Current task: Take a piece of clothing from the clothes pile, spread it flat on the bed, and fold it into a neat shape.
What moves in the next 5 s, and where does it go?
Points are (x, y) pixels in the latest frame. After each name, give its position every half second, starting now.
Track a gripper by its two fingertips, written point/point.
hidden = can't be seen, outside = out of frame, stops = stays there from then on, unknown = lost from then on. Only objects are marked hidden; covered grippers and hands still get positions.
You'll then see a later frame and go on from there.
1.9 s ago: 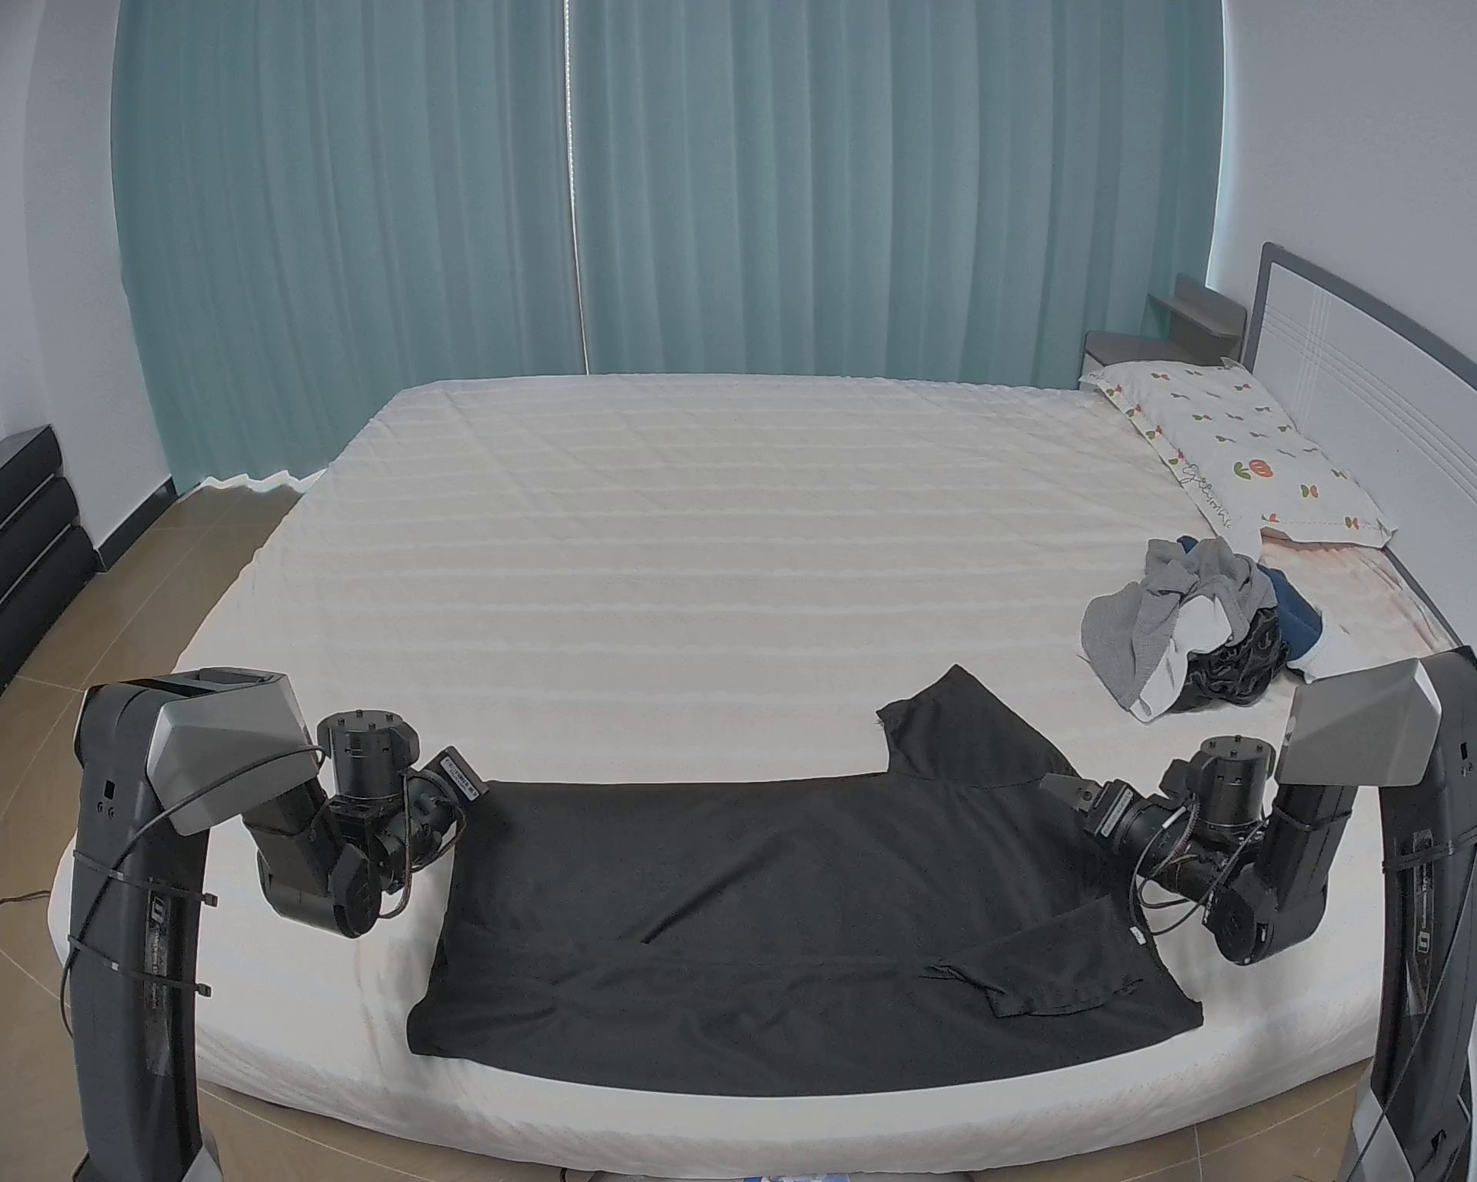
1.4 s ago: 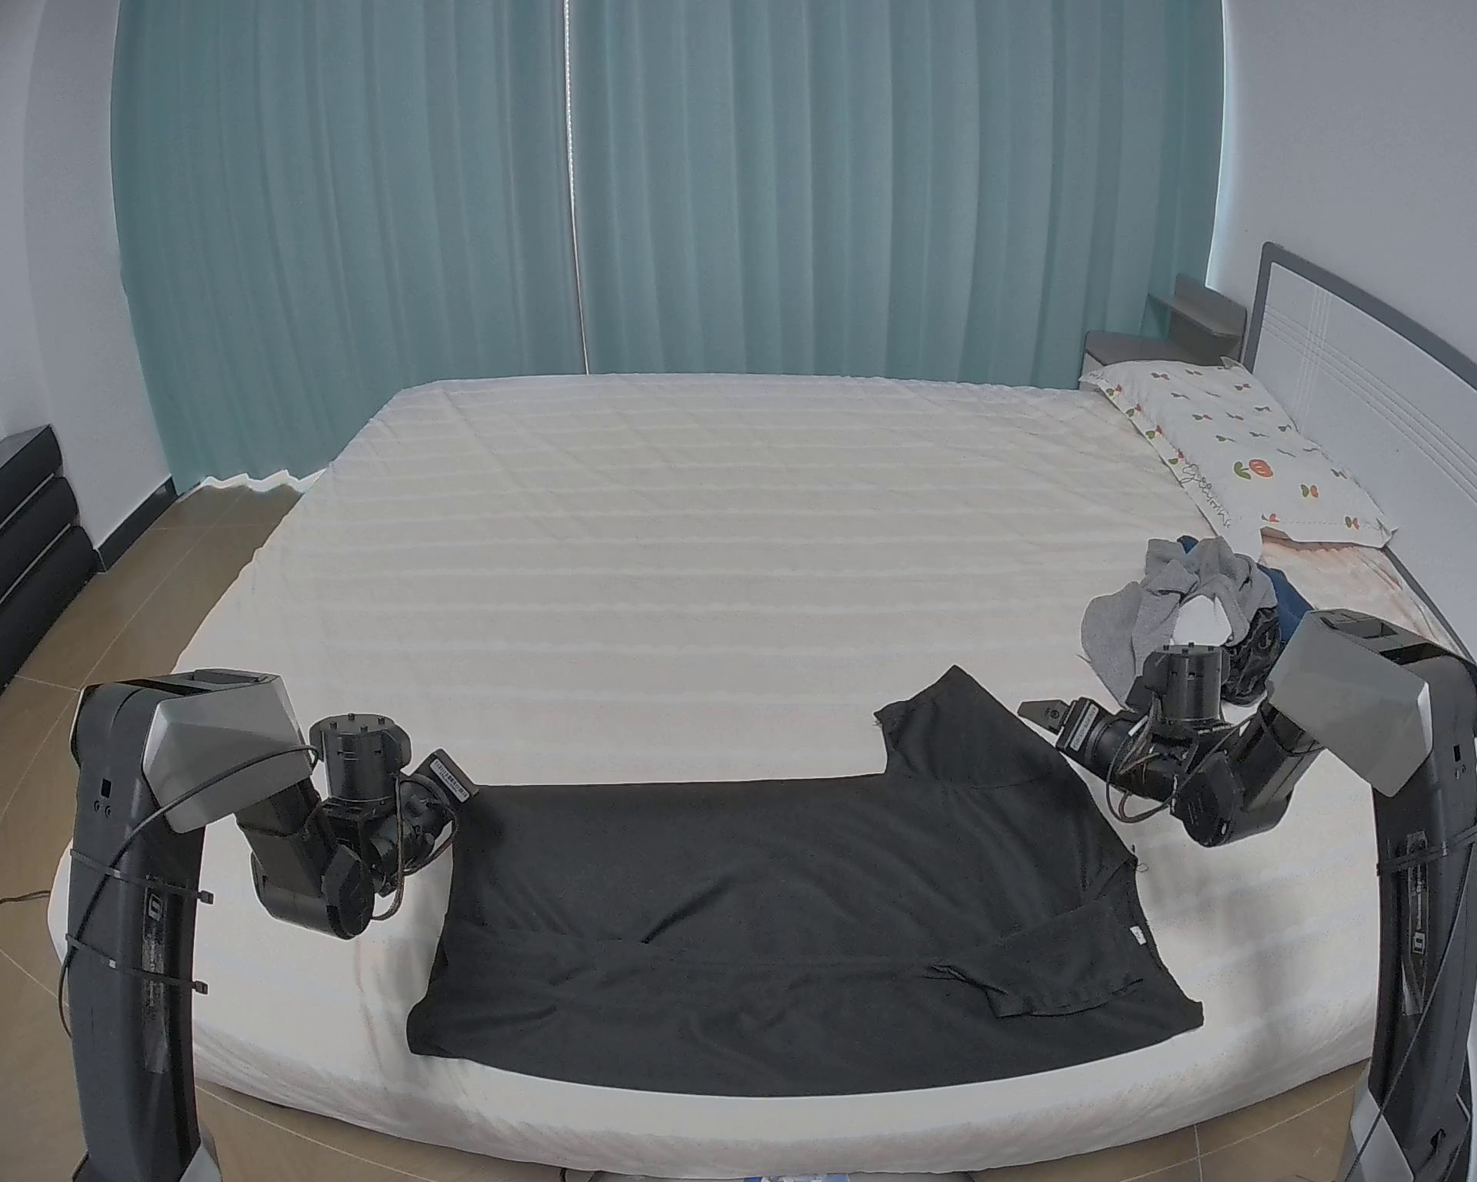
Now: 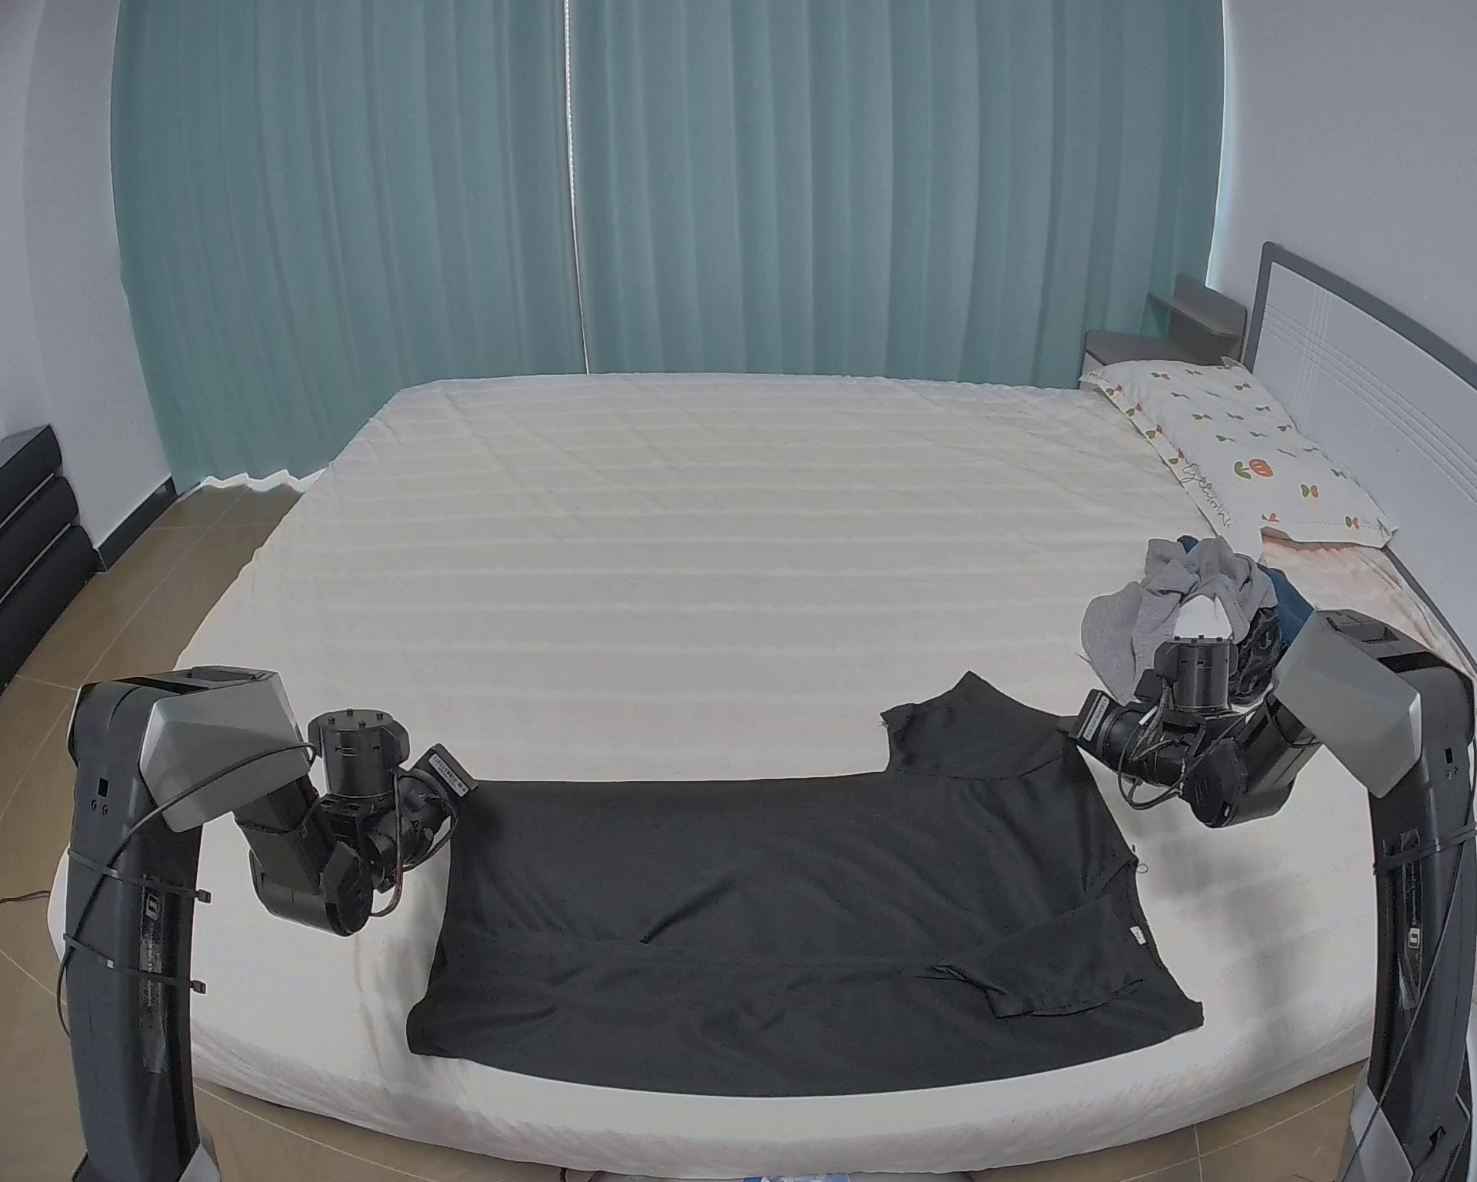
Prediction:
black T-shirt: (815, 912) (810, 913) (805, 923) (804, 951) (807, 967) stops
robot's left gripper: (453, 773)/(456, 770) (439, 759)/(442, 756) (435, 779)/(438, 777) (425, 834)/(429, 833) (419, 893)/(423, 894) (427, 924)/(431, 925) (431, 935)/(436, 936) (427, 936)/(447, 940) (383, 914)/(470, 930) (377, 894)/(455, 877) (441, 852)/(508, 803)
robot's right gripper: (1068, 717)/(1071, 720) (1092, 697)/(1095, 700) (1115, 736)/(1118, 739) (1141, 829)/(1144, 830) (1143, 908)/(1146, 909) (1148, 920)/(1151, 921) (1161, 903)/(1164, 903) (1127, 907)/(1183, 916) (1131, 842)/(1185, 876) (1118, 810)/(1166, 858) (1107, 827)/(1153, 876)

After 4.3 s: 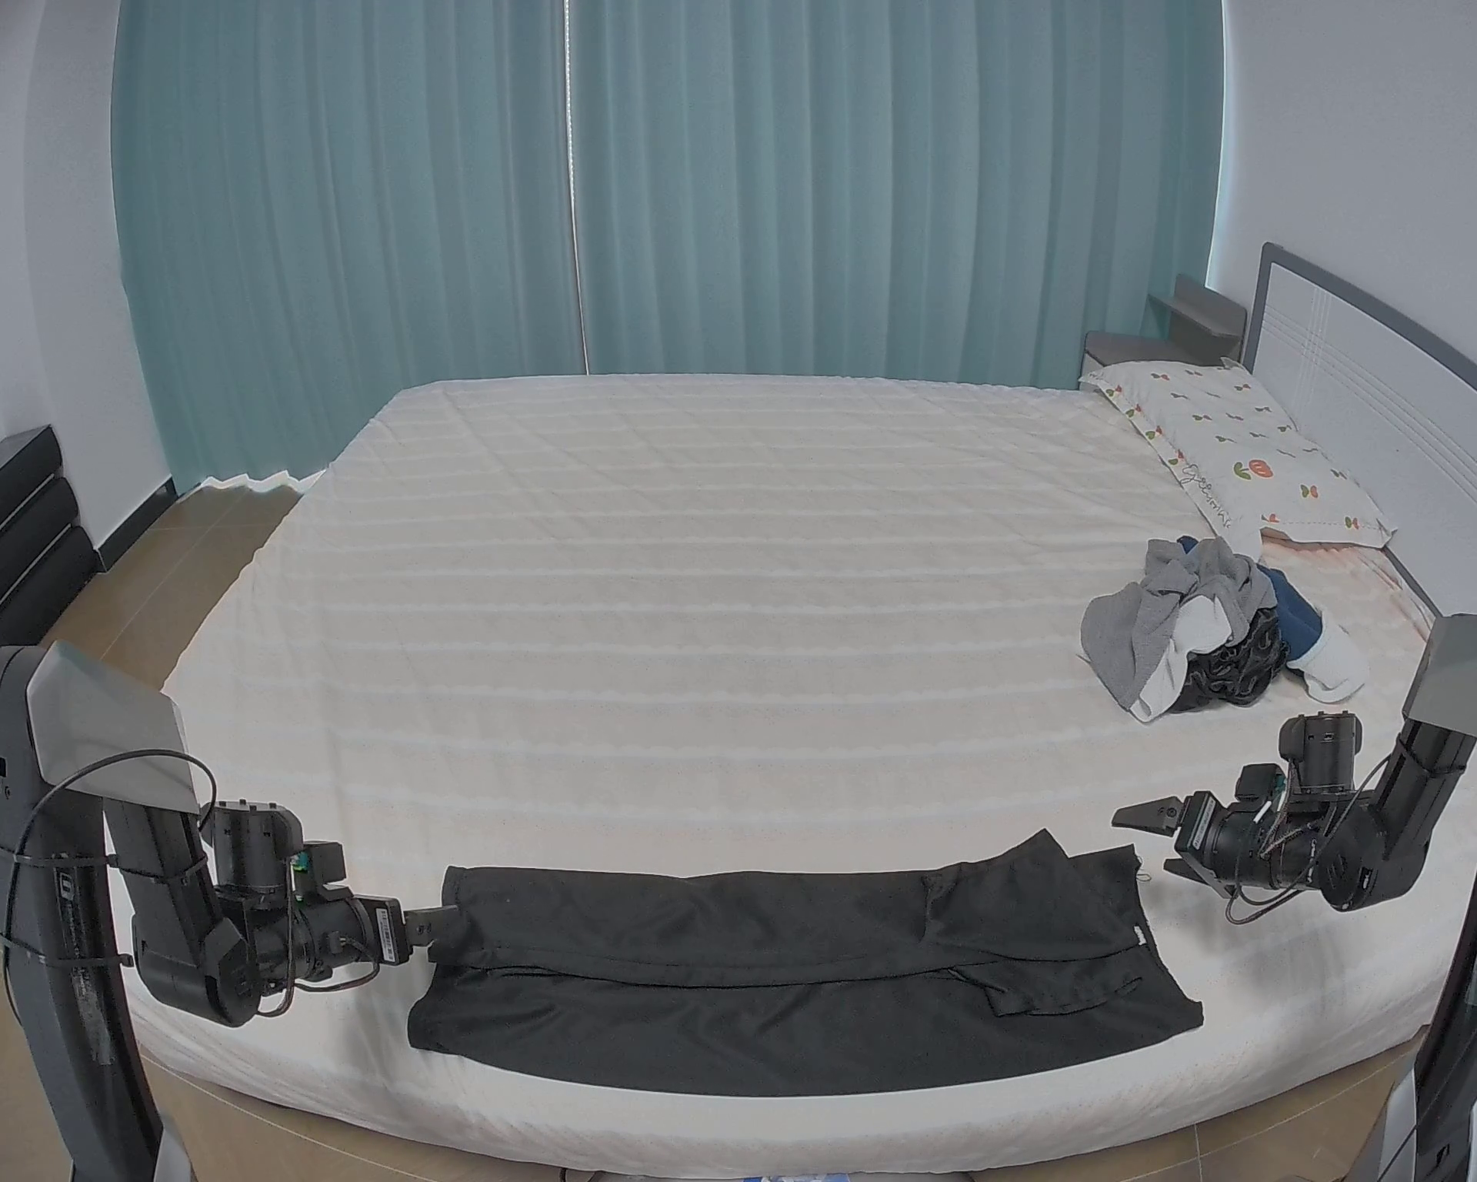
black T-shirt: (808, 970) (808, 970) (808, 970) (808, 970) (808, 970) (808, 970) (808, 970) (808, 970) (808, 970) (808, 942) (805, 919)
robot's left gripper: (372, 901)/(456, 910) (423, 854)/(485, 801) (441, 869)/(512, 826) (437, 884)/(508, 841) (467, 866)/(470, 863) (465, 866)/(469, 863) (465, 866)/(469, 863) (432, 884)/(503, 840) (407, 866)/(475, 813) (402, 922)/(463, 857) (414, 952)/(476, 890)
robot's right gripper: (1121, 812)/(1171, 857) (1112, 818)/(1158, 867) (1103, 835)/(1150, 884) (1103, 835)/(1150, 884) (1096, 829)/(1148, 872) (1117, 852)/(1120, 854) (1134, 827)/(1137, 830) (1119, 821)/(1150, 847) (1130, 754)/(1180, 805) (1072, 845)/(1128, 905) (1045, 908)/(1105, 965)

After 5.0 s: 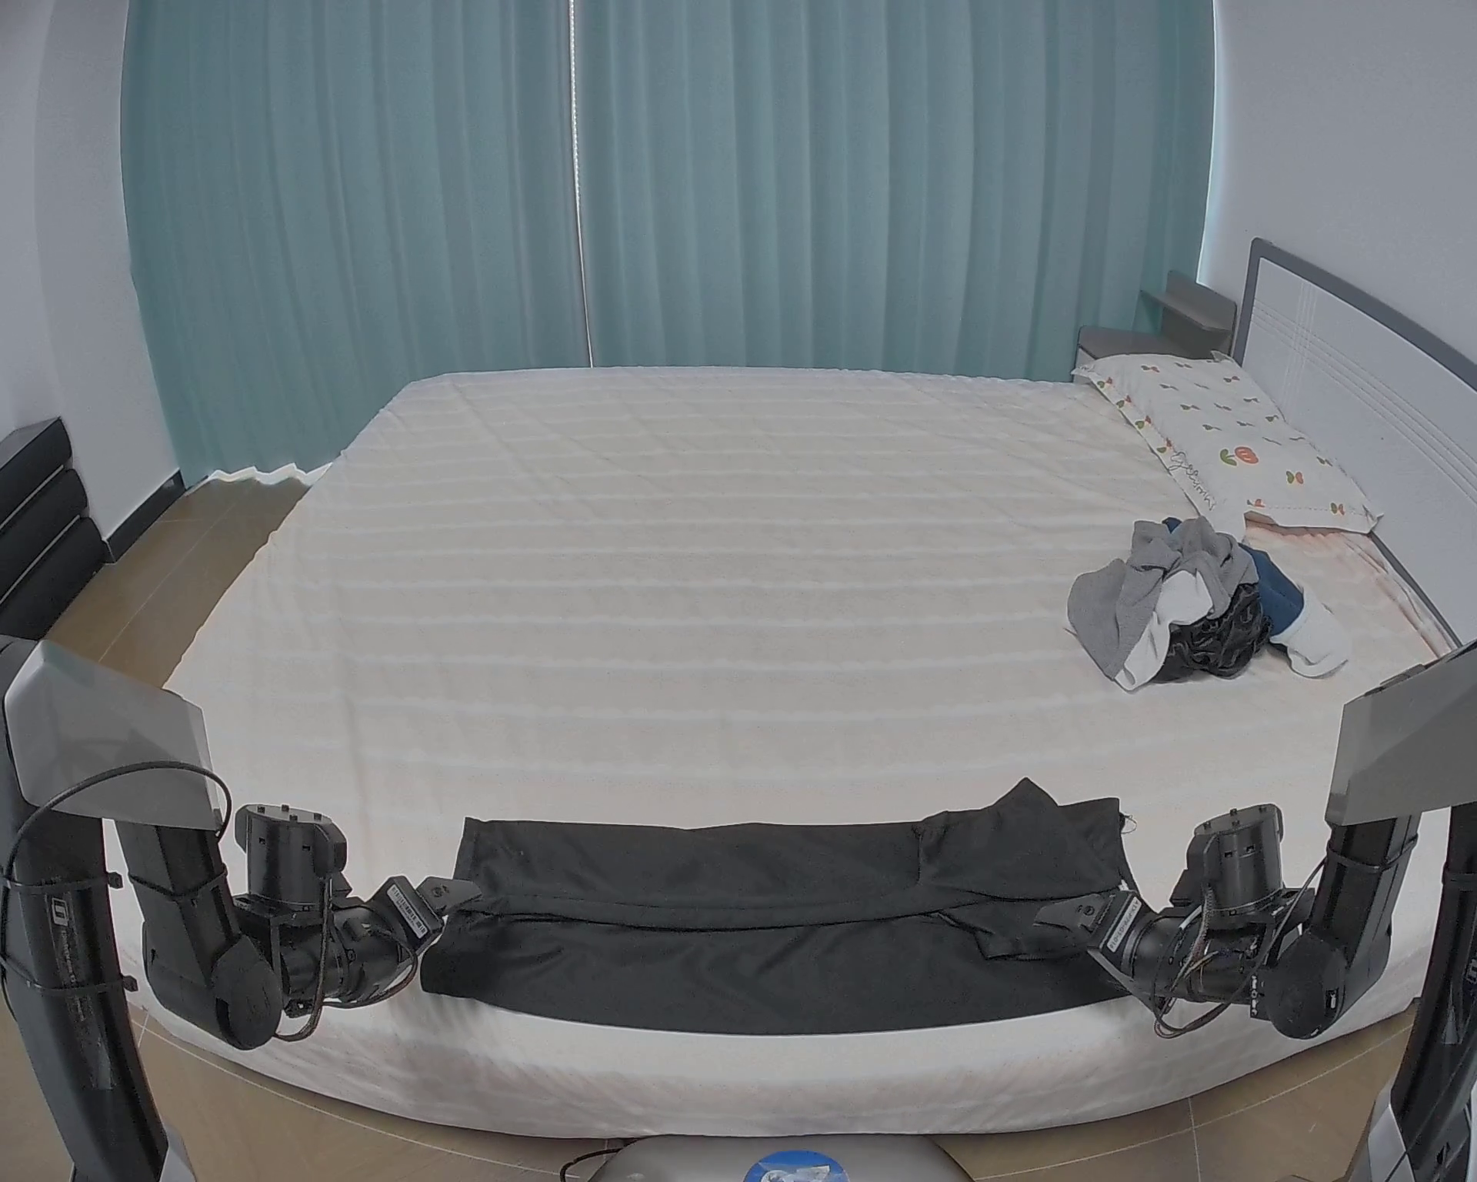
robot's left gripper: (414, 952)/(476, 890) (416, 947)/(478, 886) (417, 948)/(479, 887) (417, 949)/(478, 887) (416, 950)/(478, 889) (416, 950)/(478, 889) (416, 950)/(478, 889) (416, 949)/(478, 889) (416, 949)/(478, 889) (417, 947)/(478, 886) (422, 913)/(479, 847)
robot's right gripper: (1045, 908)/(1105, 965) (1018, 878)/(1076, 937) (1019, 881)/(1066, 929) (1046, 910)/(1049, 913) (1058, 912)/(1061, 915) (1060, 948)/(1064, 951) (1038, 916)/(1104, 963) (1074, 889)/(1133, 939) (1097, 923)/(1106, 929) (1118, 926)/(1122, 928) (1100, 901)/(1152, 942)

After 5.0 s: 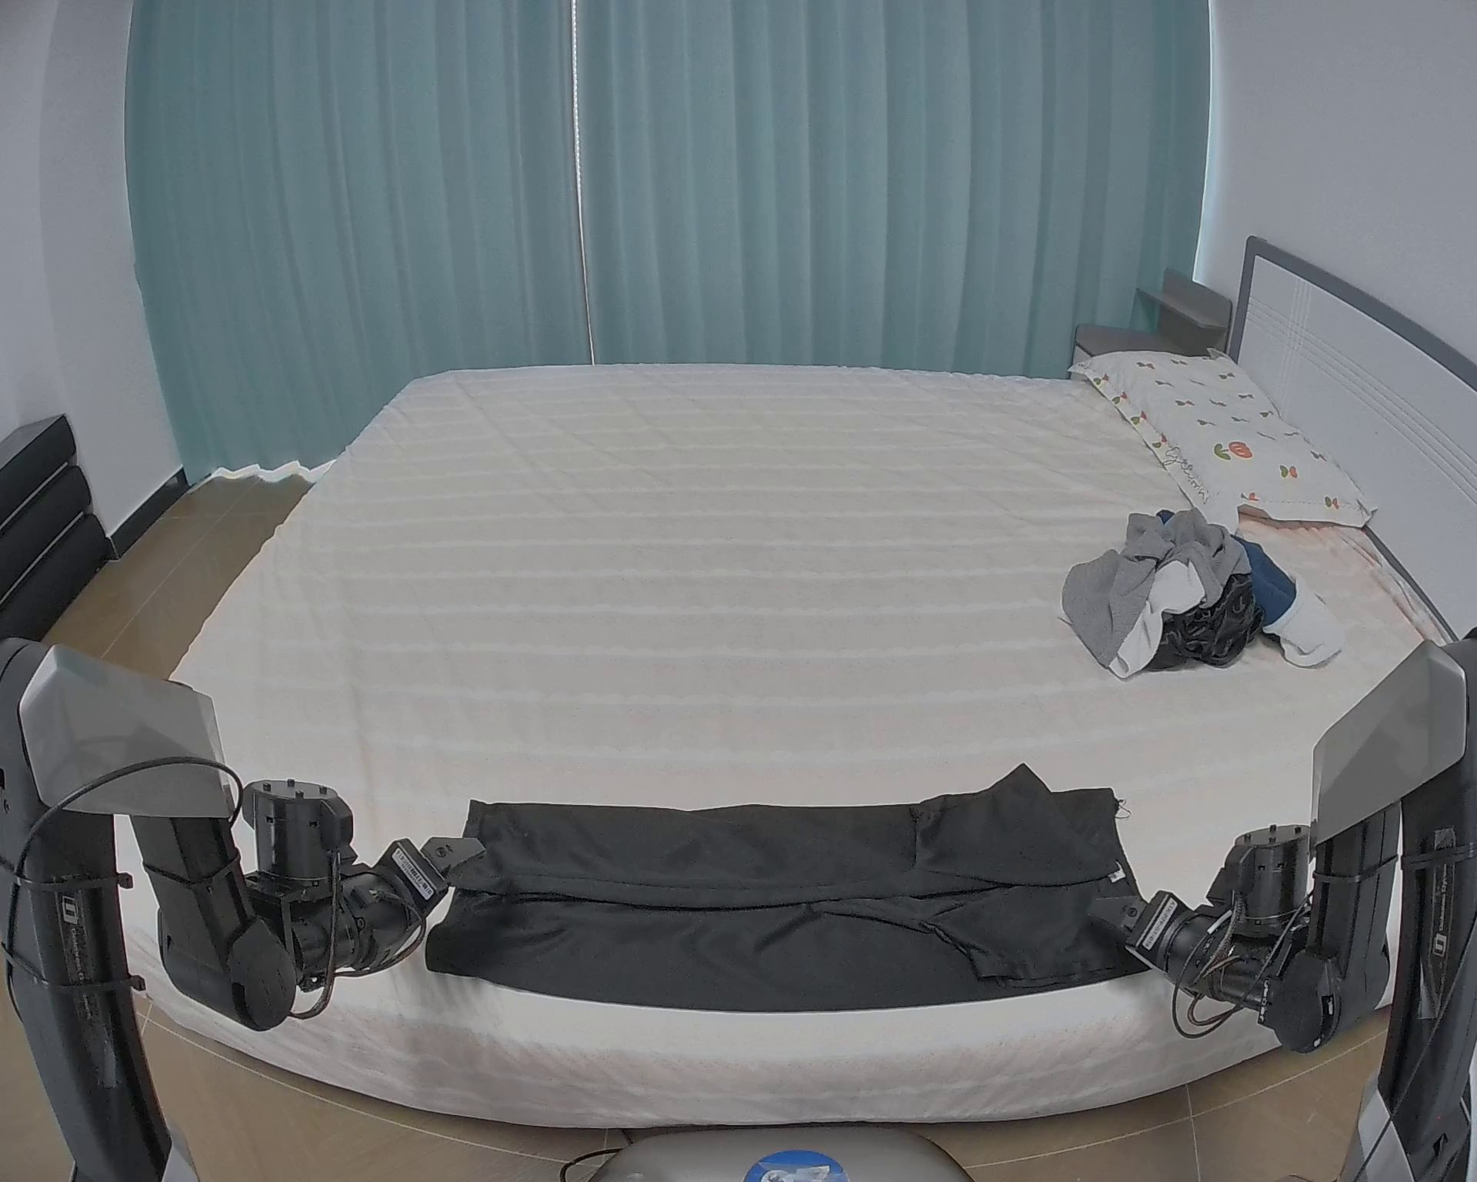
robot's left gripper: (422, 913)/(479, 847) (430, 950)/(501, 901) (449, 952)/(453, 950) (429, 977)/(433, 975) (383, 979)/(465, 944) (420, 913)/(491, 862) (442, 908)/(514, 864) (471, 900)/(482, 895) (446, 897)/(450, 895) (433, 891)/(437, 888) (397, 905)/(465, 858)

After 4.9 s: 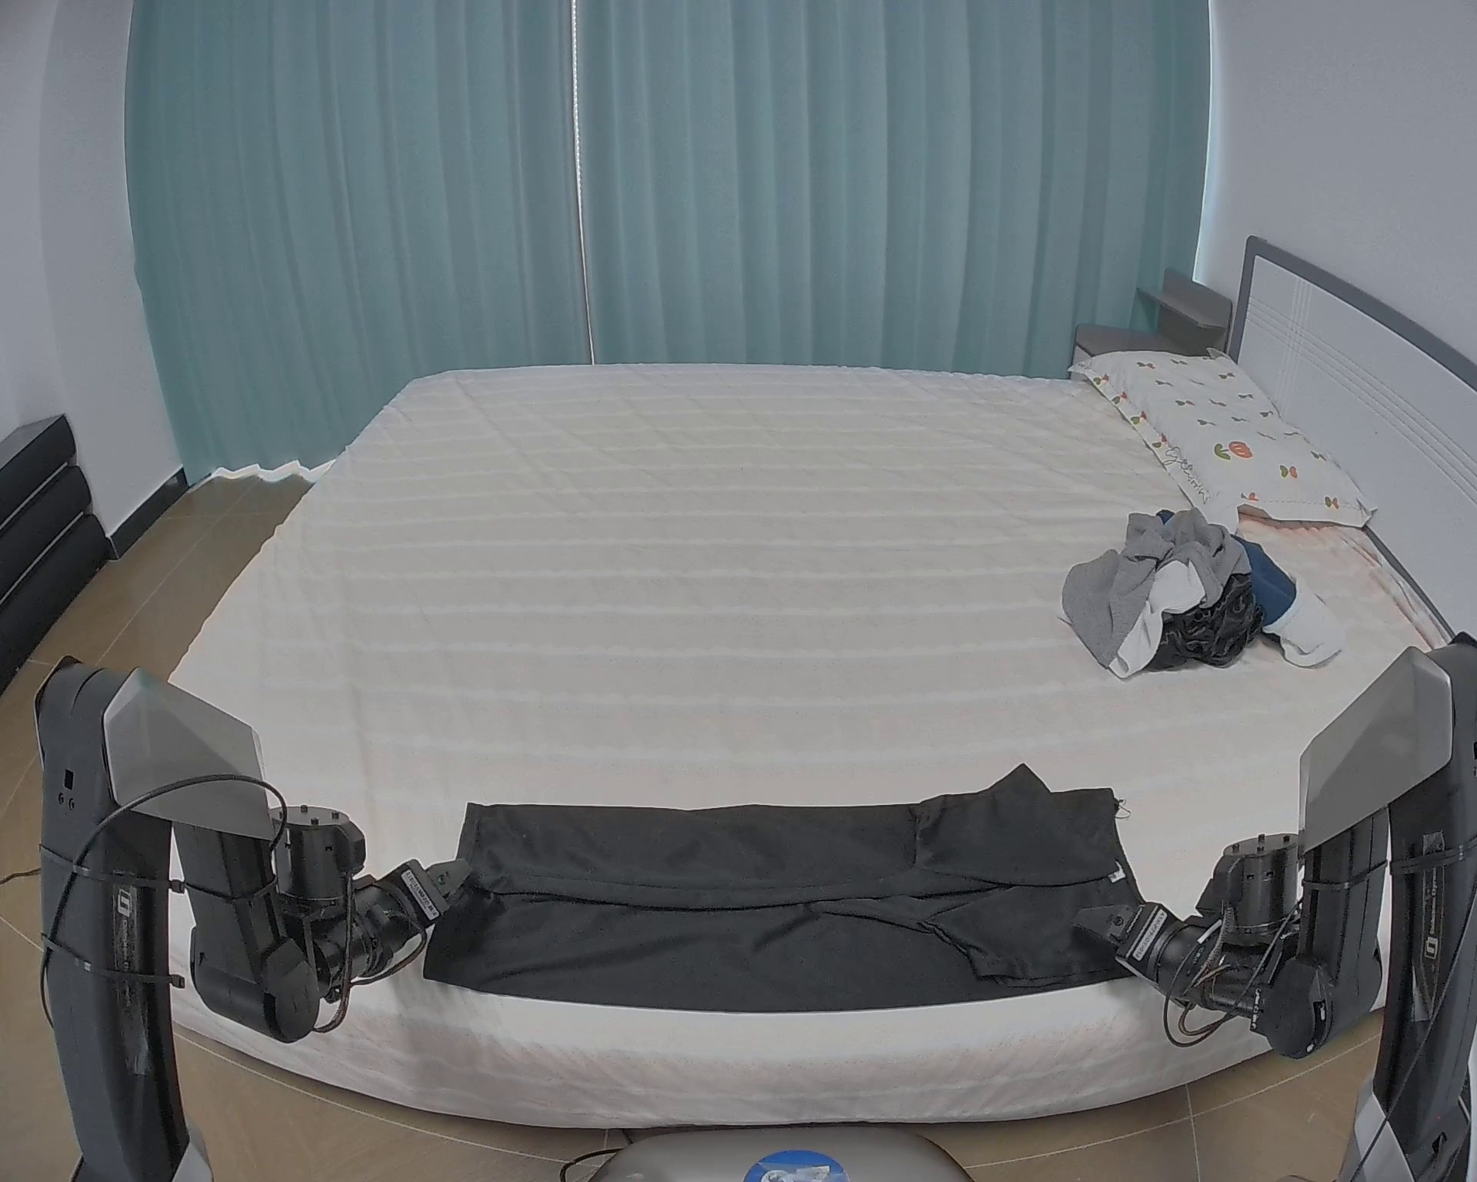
black T-shirt: (803, 900) (803, 900) (803, 900) (803, 900) (803, 900) (803, 900) (803, 903) (803, 915) (803, 928) stops
robot's left gripper: (402, 905)/(463, 866) (446, 877)/(507, 826) (454, 905)/(529, 873) (465, 884)/(475, 879) (447, 878)/(451, 876) (420, 896)/(481, 858) (409, 883)/(462, 821) stops
robot's right gripper: (1084, 911)/(1143, 957) (1084, 910)/(1143, 957) (1083, 911)/(1142, 957) (1083, 910)/(1142, 957) (1085, 907)/(1144, 954) (1103, 872)/(1158, 924) (1093, 799)/(1145, 856) (1049, 785)/(1104, 836) (1043, 807)/(1100, 849) (1061, 850)/(1074, 857) (1097, 863)/(1100, 865)

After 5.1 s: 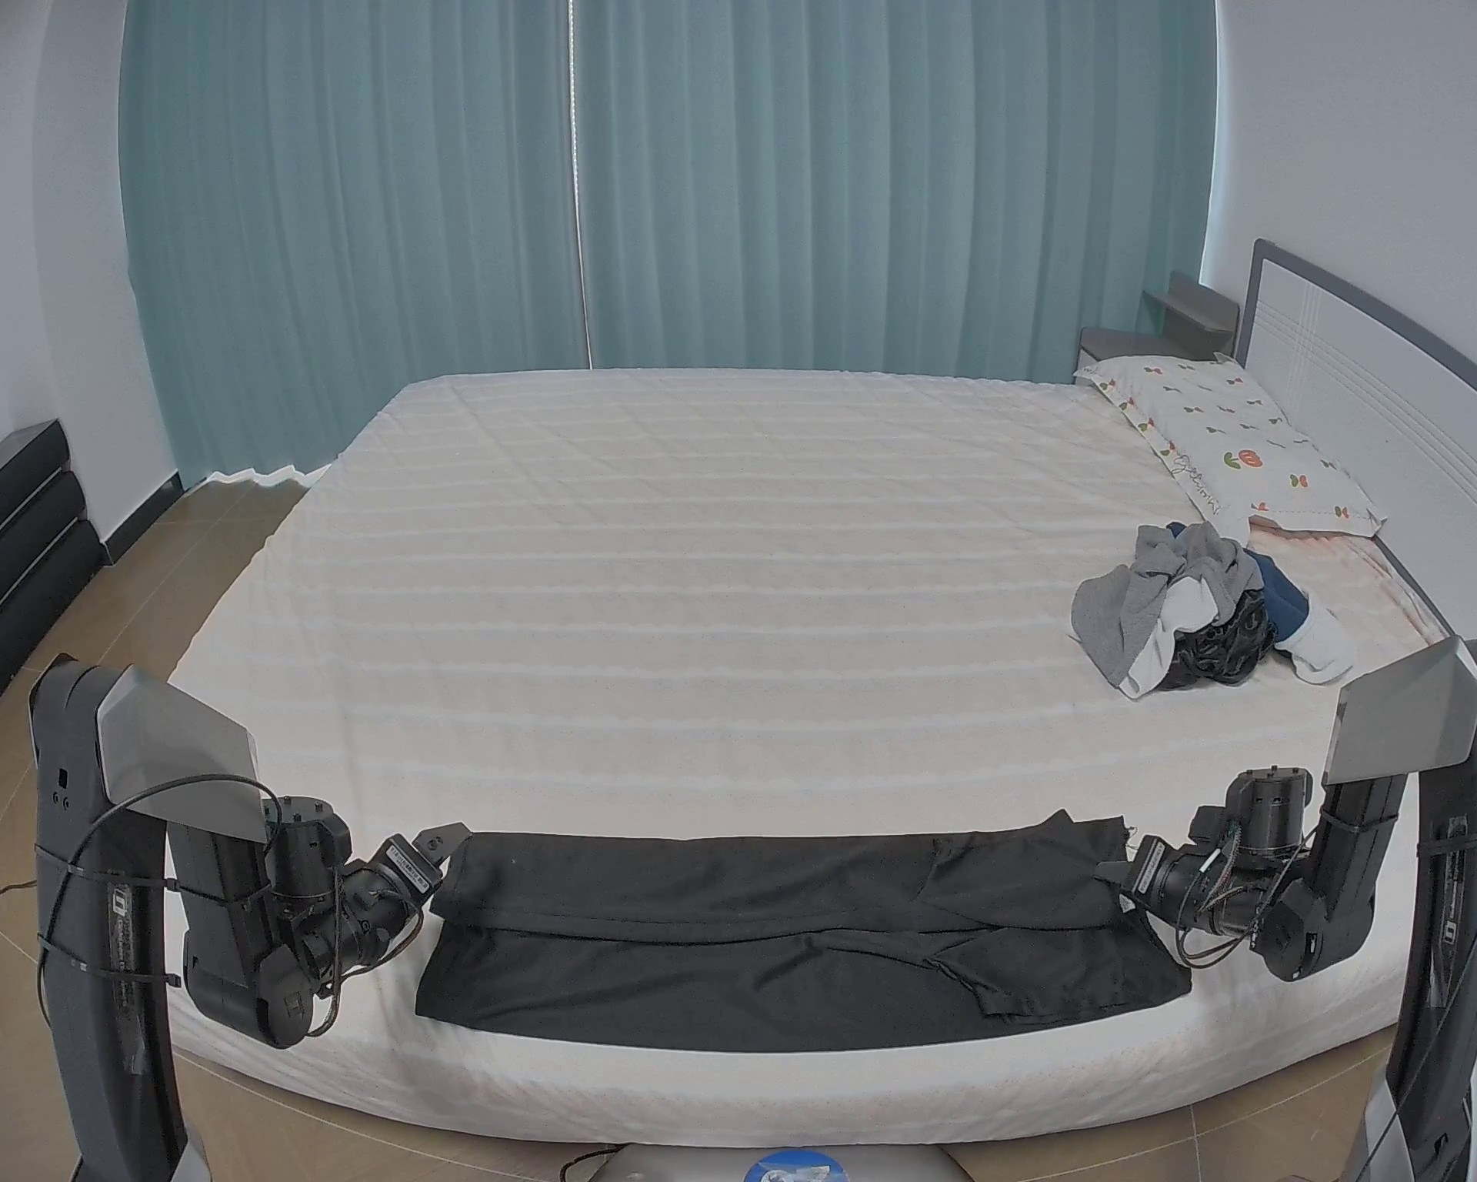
black T-shirt: (803, 935) (803, 935) (803, 935) (803, 935) (803, 935) (802, 934) (802, 932) (801, 931) (804, 906) (812, 899) (794, 899)
robot's left gripper: (411, 891)/(464, 829) (412, 891)/(464, 829) (409, 880)/(462, 817) (426, 850)/(495, 802) (438, 880)/(515, 848) (442, 910)/(525, 899) (480, 910)/(487, 910) (478, 899)/(485, 899) (493, 864)/(499, 861) (519, 852)/(525, 849) (532, 834)/(540, 830)
robot's right gripper: (1102, 863)/(1104, 865) (1098, 879)/(1106, 884) (1096, 801)/(1140, 855) (1108, 767)/(1143, 831) (1094, 785)/(1131, 849) (1093, 785)/(1131, 849) (1093, 786)/(1130, 849) (1093, 785)/(1131, 849) (1106, 767)/(1141, 832) (1122, 746)/(1153, 815) (1128, 747)/(1155, 815)

